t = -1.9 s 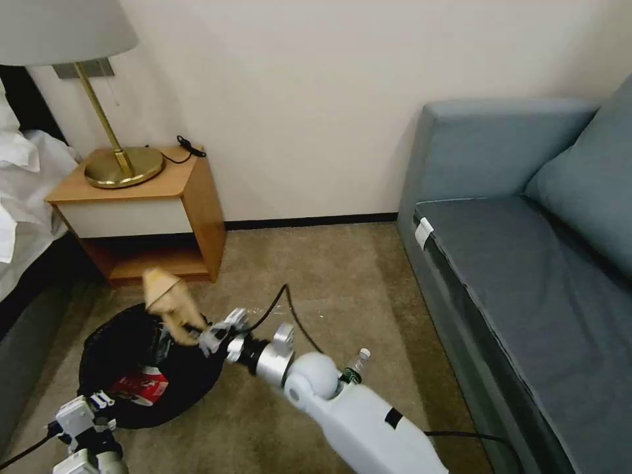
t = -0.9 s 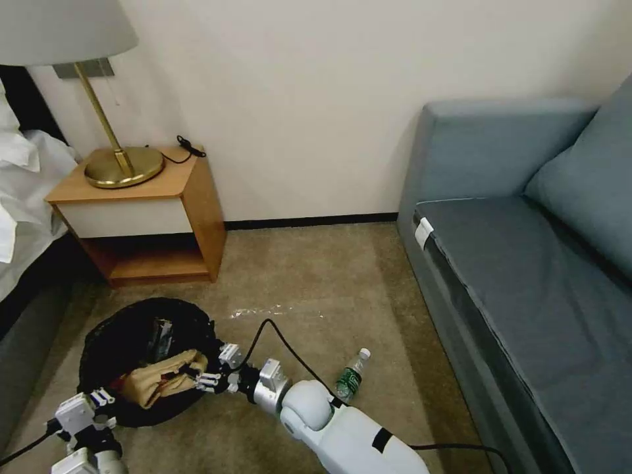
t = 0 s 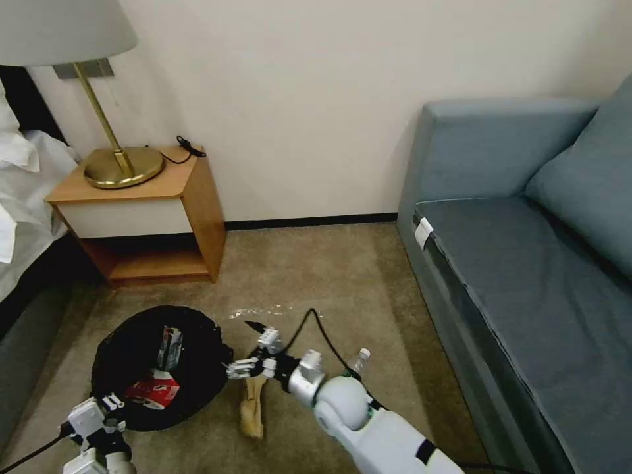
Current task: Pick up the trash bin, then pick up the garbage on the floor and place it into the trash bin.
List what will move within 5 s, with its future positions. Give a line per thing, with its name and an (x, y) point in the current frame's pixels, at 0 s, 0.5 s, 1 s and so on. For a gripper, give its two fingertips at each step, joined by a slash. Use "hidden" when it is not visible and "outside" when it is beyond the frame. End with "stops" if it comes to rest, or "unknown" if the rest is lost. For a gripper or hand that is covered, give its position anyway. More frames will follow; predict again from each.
trash bin with black liner: (161, 368) (150, 370) (144, 361) (137, 360) (136, 360) (138, 362) (139, 366) (141, 368) (143, 370) (145, 368) (148, 365)
crumpled brown paper bag: (253, 406) (252, 411) (252, 411) (252, 411) (252, 411) (253, 408) (261, 399) (261, 359) (250, 324) (201, 337) (152, 351)
red and white carton: (152, 390) (141, 391) (135, 382) (128, 380) (128, 379) (130, 382) (131, 386) (132, 389) (133, 390) (136, 390) (138, 389)
dark printed wrapper: (170, 348) (159, 349) (153, 339) (147, 336) (146, 335) (149, 338) (150, 342) (151, 345) (152, 346) (154, 345) (157, 344)
robot's left gripper: (99, 381)/(101, 380) (87, 384)/(88, 383) (78, 373)/(80, 372) (68, 374)/(70, 373) (67, 374)/(68, 373) (70, 378)/(71, 377) (73, 381)/(74, 380) (72, 386)/(74, 385) (76, 385)/(77, 384) (80, 382)/(82, 381) (83, 379)/(85, 378)
robot's right gripper: (248, 324)/(217, 353) (258, 337)/(229, 368) (269, 359)/(243, 389) (274, 361)/(249, 388) (271, 372)/(247, 400) (266, 379)/(250, 399) (264, 382)/(260, 387) (270, 348)/(270, 348) (252, 291)/(251, 291) (191, 290)/(191, 290) (155, 335)/(155, 335)

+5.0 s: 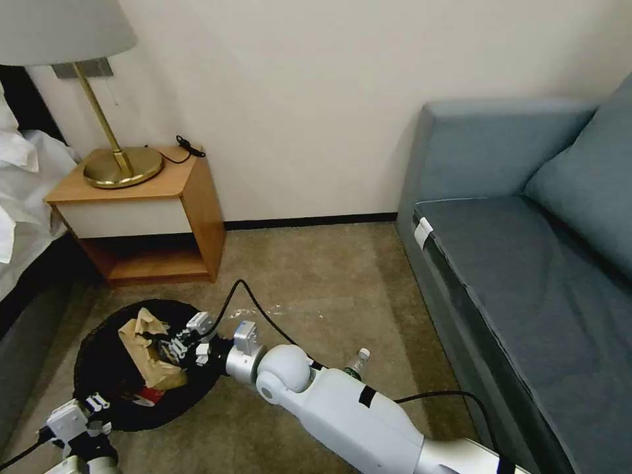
trash bin with black liner: (148, 365) (149, 368) (151, 370) (151, 372) (150, 374) (152, 375) (153, 377) (155, 378) stops
crumpled brown paper bag: (152, 351) (148, 361) (144, 371) (143, 376) (145, 378) (146, 380) (148, 381) stops
plastic bottle with green label: (352, 376) (352, 376) (352, 376) (352, 376) (352, 376) (352, 376) (352, 376) (352, 377) (353, 377) (349, 367) (332, 327)
red and white carton: (138, 389) (138, 391) (138, 392) (139, 395) (139, 397) (141, 399) (142, 400) stops
dark printed wrapper: (157, 344) (158, 346) (159, 348) (160, 350) (160, 352) (162, 354) (163, 356) stops
robot's left gripper: (83, 379)/(85, 378) (86, 377)/(88, 376) (87, 381)/(88, 380) (85, 384)/(86, 383) (86, 387)/(88, 386) (86, 390)/(88, 389) (87, 392)/(89, 392) (94, 394)/(95, 393) stops
robot's right gripper: (155, 335)/(155, 335) (163, 345)/(157, 352) (181, 330)/(161, 357) (252, 309)/(227, 342) (325, 315)/(299, 338) (365, 342)/(330, 349) (366, 365)/(331, 369) (369, 375)/(335, 378) (366, 379)/(333, 382) (360, 381)/(344, 382) (347, 357)/(339, 357)

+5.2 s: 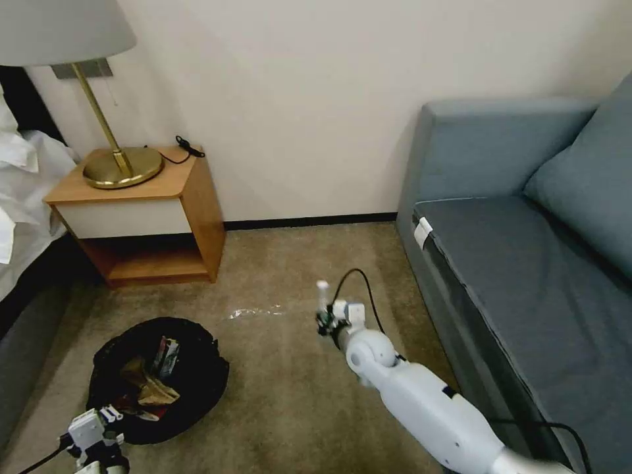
trash bin with black liner: (158, 380) (159, 376) (158, 371) (159, 371) (161, 371) (153, 370) (132, 364) (140, 360) (152, 365) (154, 364) (154, 360)
crumpled brown paper bag: (150, 384) (152, 379) (151, 374) (152, 374) (153, 374) (145, 378) (138, 378) (159, 376) (169, 382) hidden hidden
plastic bottle with green label: (325, 311) (255, 281) (190, 333) (182, 347) (178, 355) (165, 364) (157, 357) (171, 344) (181, 347) stops
red and white carton: (143, 404) (144, 399) (142, 393) (143, 393) (144, 394) (140, 394) (144, 386) hidden hidden hidden hidden
dark printed wrapper: (165, 357) (167, 352) (167, 347) (169, 347) (171, 348) (164, 346) (151, 339) (162, 333) (172, 341) stops
robot's left gripper: (96, 391)/(97, 390) (97, 386)/(99, 385) (96, 380)/(97, 379) (98, 379)/(100, 378) (100, 380)/(102, 379) (95, 384)/(96, 384) (68, 392)/(69, 390) (94, 401)/(94, 399) (108, 406)/(109, 405) (70, 408)/(91, 379) (9, 377)/(74, 335)
robot's right gripper: (324, 317)/(317, 318) (254, 282)/(247, 284) (191, 340)/(184, 346) (175, 360)/(168, 368) (198, 345)/(176, 373) (213, 327)/(184, 362) (285, 252)/(254, 271) (307, 258)/(277, 275) (304, 253)/(273, 270) (302, 255)/(271, 271) (313, 262)/(281, 277)

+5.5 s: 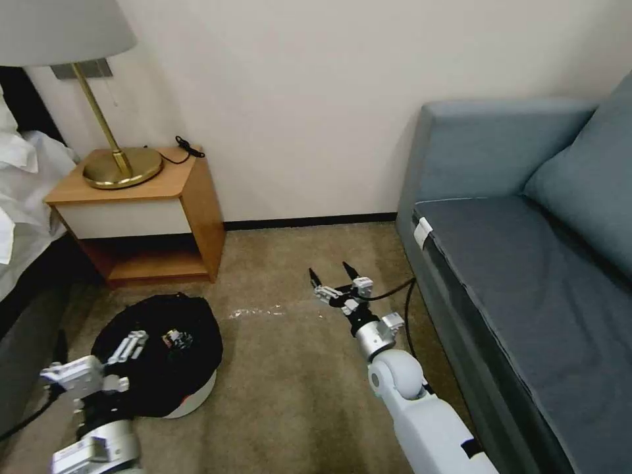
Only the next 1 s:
robot's left gripper: (64, 332)/(128, 308) (101, 333)/(159, 311) (101, 333)/(158, 312)
robot's right gripper: (344, 264)/(311, 270) (360, 274)/(328, 276) (360, 274)/(328, 276)

